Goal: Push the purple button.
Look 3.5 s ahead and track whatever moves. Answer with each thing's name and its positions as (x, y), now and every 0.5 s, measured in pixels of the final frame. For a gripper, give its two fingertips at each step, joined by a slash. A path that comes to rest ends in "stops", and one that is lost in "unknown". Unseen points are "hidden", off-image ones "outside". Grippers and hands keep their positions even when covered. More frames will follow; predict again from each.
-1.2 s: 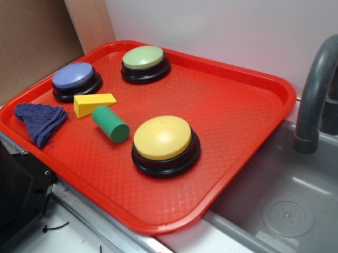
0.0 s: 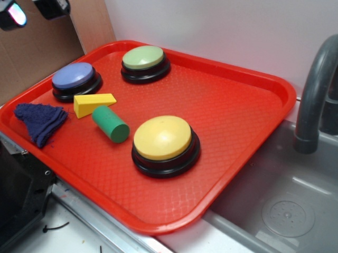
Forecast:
robot's right gripper: (25, 25)/(61, 15) (51, 46)/(87, 36) (56, 69)/(91, 61) (60, 72)/(95, 66) (60, 72)/(95, 66) (45, 55)/(82, 46) (36, 39)/(74, 31) (30, 26)/(69, 18)

